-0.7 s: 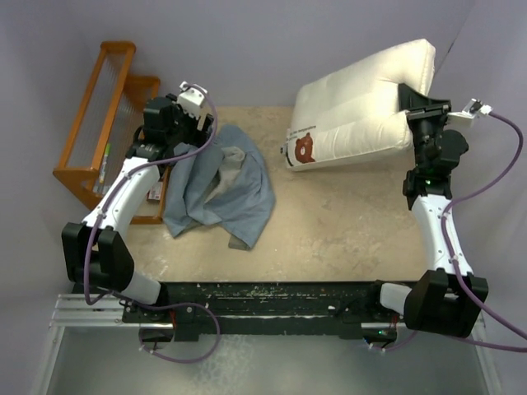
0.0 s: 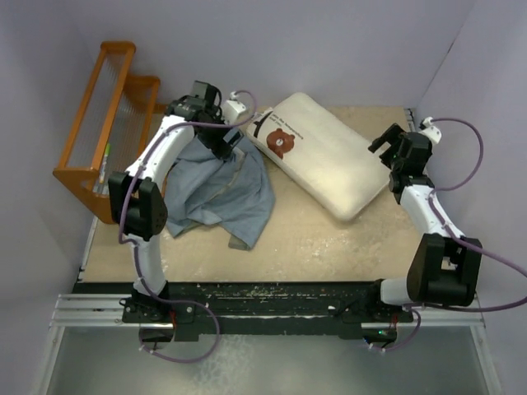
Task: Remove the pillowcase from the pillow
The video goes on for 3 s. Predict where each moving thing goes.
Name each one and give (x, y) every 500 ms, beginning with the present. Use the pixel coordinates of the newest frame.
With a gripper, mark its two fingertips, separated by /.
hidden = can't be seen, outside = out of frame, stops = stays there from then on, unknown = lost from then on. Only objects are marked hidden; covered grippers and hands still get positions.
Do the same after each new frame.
robot's left gripper: (211, 137)/(228, 155) (189, 142)/(200, 171) (152, 165)/(180, 179) (156, 190)/(182, 195) (150, 188)/(178, 192) (144, 189)/(174, 193) (165, 204)/(191, 212)
robot's right gripper: (377, 141)/(399, 157) (394, 144)/(421, 160) (378, 168)/(404, 180) (391, 175)/(421, 187) (375, 190)/(405, 196) (358, 201)/(387, 201) (363, 195)/(393, 198)

